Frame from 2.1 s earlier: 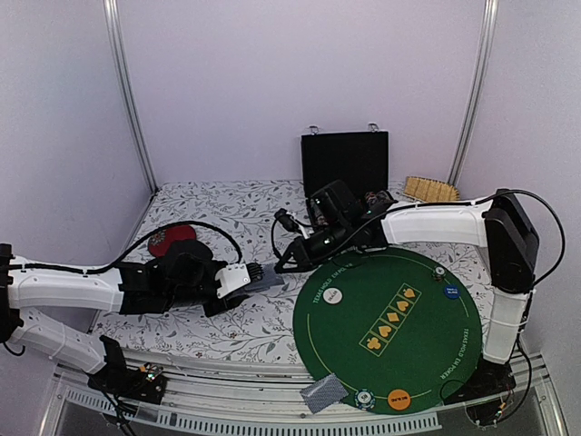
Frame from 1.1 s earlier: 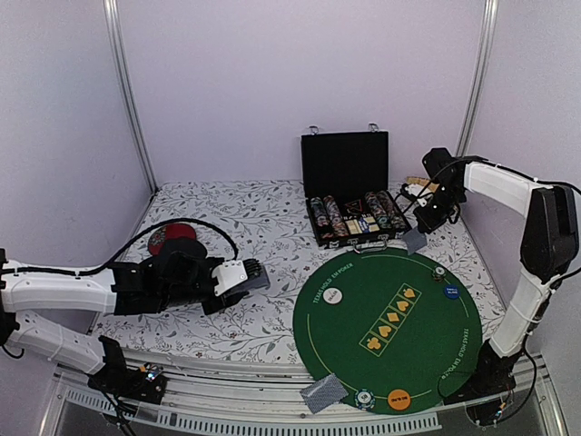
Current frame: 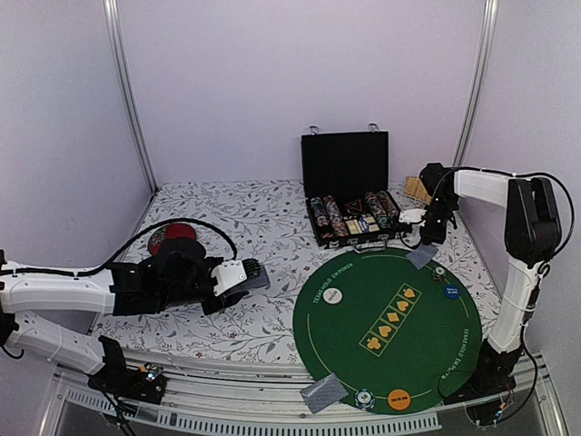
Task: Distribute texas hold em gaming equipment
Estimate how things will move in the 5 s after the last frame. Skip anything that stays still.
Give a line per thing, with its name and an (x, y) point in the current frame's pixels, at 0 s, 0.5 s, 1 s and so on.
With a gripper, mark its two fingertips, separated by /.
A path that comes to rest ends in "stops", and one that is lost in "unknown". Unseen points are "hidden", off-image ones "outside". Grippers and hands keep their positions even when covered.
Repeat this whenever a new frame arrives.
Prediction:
deck of playing cards: (251, 280) (251, 280) (250, 279) (249, 278) (248, 276) (248, 276) (248, 276) (248, 276) (248, 276) (243, 282) (240, 291)
blue-backed playing card: (251, 279) (251, 279) (250, 279) (249, 277) (248, 275) (248, 275) (249, 274) (256, 273) (263, 270) (267, 263) (279, 275)
robot's right gripper: (425, 243)/(425, 243) (425, 243)/(425, 243) (425, 212)/(433, 181) (381, 144)/(400, 132) (282, 236)/(294, 240) (249, 266)/(261, 271) (252, 275)/(259, 277) (262, 270)/(265, 271) (270, 270)/(271, 270) (274, 261)/(274, 261) (286, 258)/(286, 258)

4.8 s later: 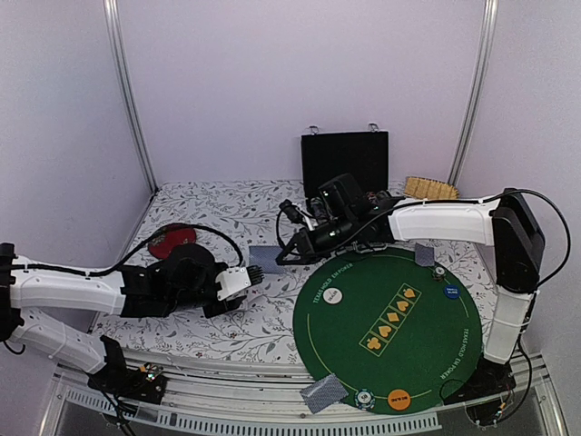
blue-backed playing card: (268, 259) (302, 308) (326, 377) (319, 384) stops
robot's left gripper: (238, 276)/(245, 297) (235, 271)/(247, 301) (233, 272)/(245, 302) (233, 271)/(245, 302) (224, 259)/(249, 274) (198, 290)/(226, 289) (206, 301)/(227, 297) (225, 294)/(241, 290) (216, 285)/(236, 281) (219, 265)/(241, 264) (224, 271)/(243, 271)
robot's right gripper: (278, 261)/(278, 261) (313, 293)/(313, 293) (339, 377)/(339, 377) (330, 377)/(336, 374) (281, 298)/(297, 289) (250, 274)/(266, 272) (245, 279)/(258, 281) (245, 285)/(255, 289) (247, 267)/(259, 266) (270, 309)/(283, 309) (251, 307)/(262, 318)

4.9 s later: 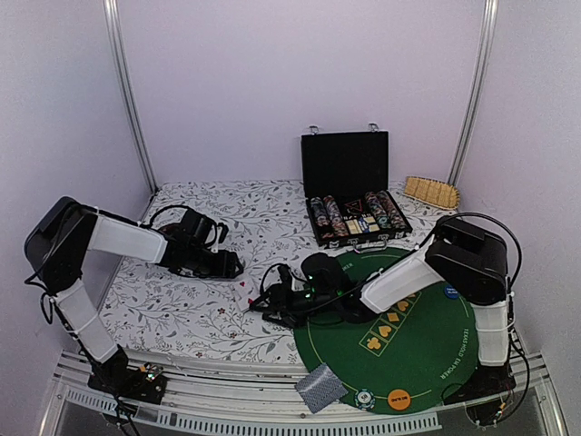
deck of playing cards: (247, 293) (247, 293) (247, 293) (247, 292) (245, 292) (243, 296) (242, 313) (242, 330) (232, 334) (225, 334) (226, 334)
blue-backed playing card: (318, 382) (318, 382) (318, 382) (318, 382) (318, 382) (320, 382) (328, 381) (336, 380) stops
blue-backed playing card: (324, 393) (324, 393) (324, 393) (324, 393) (324, 393) (325, 393) (330, 394) (334, 395) (334, 402) stops
blue-backed playing card: hidden hidden hidden hidden hidden hidden hidden (241, 332) (231, 333) (224, 333) (225, 333)
robot's left gripper: (224, 270)/(243, 270) (227, 275)/(244, 275) (229, 282)/(244, 282) (224, 285)/(241, 284) (230, 284)/(242, 283) (227, 286)/(236, 285) (201, 235)/(216, 233) (195, 251)/(211, 250) (194, 251)/(211, 251) (192, 251)/(210, 252) (192, 234)/(214, 242)
robot's right gripper: (250, 307)/(262, 317) (248, 298)/(258, 311) (253, 277)/(262, 289) (251, 284)/(261, 294) (241, 284)/(251, 293) (248, 286)/(249, 287) (251, 273)/(252, 270) (251, 331)/(250, 330) (240, 331)/(239, 330) (241, 335)/(228, 327) (255, 326)/(230, 307)

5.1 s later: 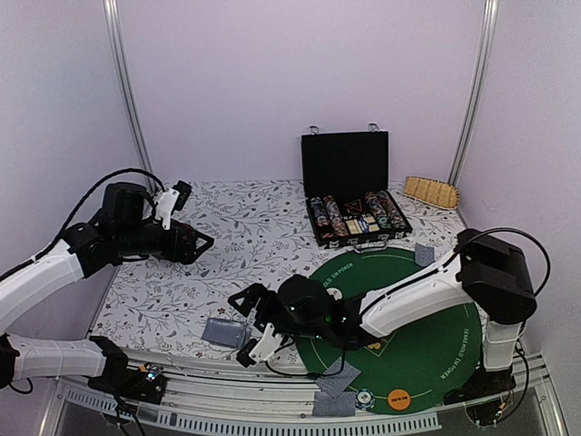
robot's left gripper: (191, 230)/(214, 241) (230, 271)/(236, 312) (232, 306)/(230, 344) (234, 313)/(229, 350) (243, 319)/(238, 347) (241, 314)/(237, 349) (232, 313)/(229, 349) (239, 320)/(238, 346) (240, 320)/(238, 346) (231, 316)/(230, 348) (232, 318)/(232, 339)
robot's right gripper: (253, 322)/(229, 299) (279, 250)/(302, 196) (334, 341)/(359, 317) (333, 356)/(350, 346) (339, 374)/(351, 367) (338, 375)/(352, 369) (353, 402)/(367, 394) (348, 427)/(358, 421) (340, 420)/(348, 415) (332, 391)/(344, 383) (318, 316)/(333, 310)

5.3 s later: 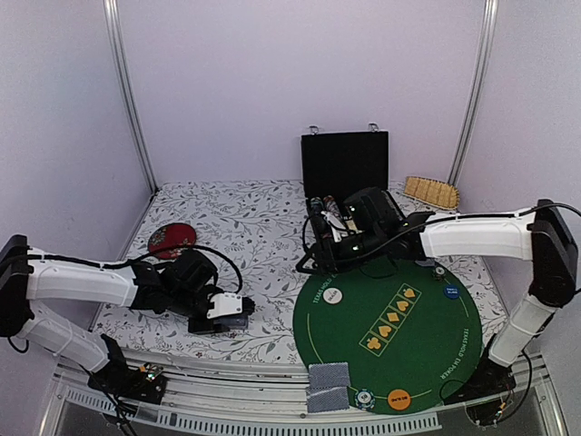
deck of playing cards: (229, 319) (232, 294) (235, 288) (236, 284) (237, 284) (239, 283) stops
blue-backed playing card: (229, 318) (232, 293) (235, 287) (236, 283) (237, 283) (239, 282) (240, 282) (242, 281) (243, 281) (247, 280) (252, 279)
robot's left gripper: (229, 310)/(229, 330) (230, 284)/(232, 306) (233, 278)/(235, 300) (232, 274)/(235, 295) (233, 270)/(238, 304) (236, 276)/(240, 298) (236, 277)/(240, 296) stops
robot's right gripper: (297, 269)/(311, 267) (257, 263)/(271, 266) (238, 277)/(251, 279) (235, 283)/(241, 285) (238, 288)/(239, 288) (238, 285)/(240, 285) (237, 285)/(243, 285) (248, 278)/(252, 278) (254, 278)/(258, 277) (259, 279)/(260, 279) (264, 273)/(264, 273)

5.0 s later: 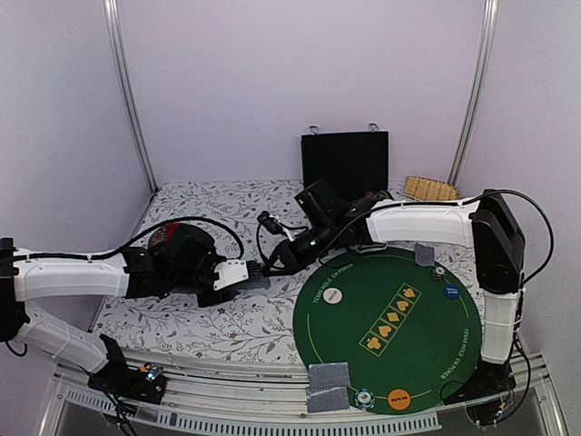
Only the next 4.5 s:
blue-backed playing card: (252, 279) (292, 240) (388, 233) (424, 240) (427, 246) (425, 252) stops
robot's right gripper: (264, 273)/(264, 273) (299, 239)/(299, 239) (417, 223)/(417, 223) (440, 228)/(440, 228) (430, 249)/(430, 249) (429, 231)/(431, 256) (367, 155)/(388, 172) (268, 245)/(280, 247) (253, 258)/(261, 261) (239, 268)/(247, 271)

